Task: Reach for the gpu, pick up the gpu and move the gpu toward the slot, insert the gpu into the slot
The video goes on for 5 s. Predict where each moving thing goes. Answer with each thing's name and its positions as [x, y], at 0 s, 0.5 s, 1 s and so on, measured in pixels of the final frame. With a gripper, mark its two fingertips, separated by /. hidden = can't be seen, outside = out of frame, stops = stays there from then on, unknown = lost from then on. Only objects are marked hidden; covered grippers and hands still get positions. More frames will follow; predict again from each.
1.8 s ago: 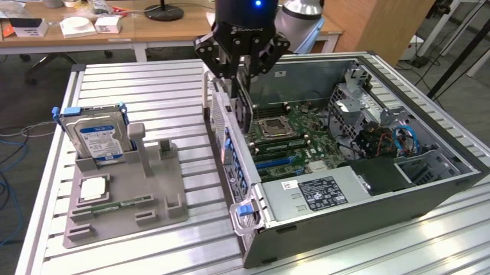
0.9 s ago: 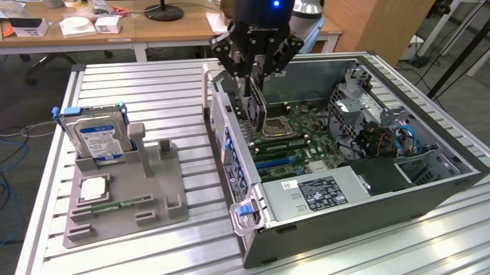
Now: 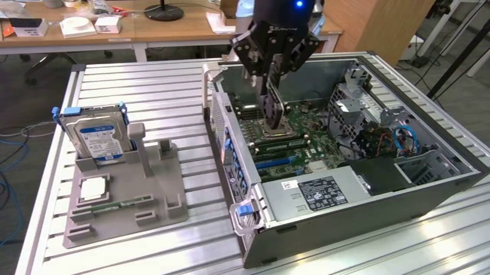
graphics card: [268, 89] [274, 88] [280, 87] [287, 87] [293, 86] [300, 85] [306, 84] [311, 83] stops
gripper: [271, 92]/[262, 93] [279, 91]/[270, 92] [284, 90]/[275, 91] [290, 90]/[281, 91] [297, 89]/[288, 90] [304, 88]/[296, 89] [312, 88]/[304, 88] [319, 87]/[311, 88] stops

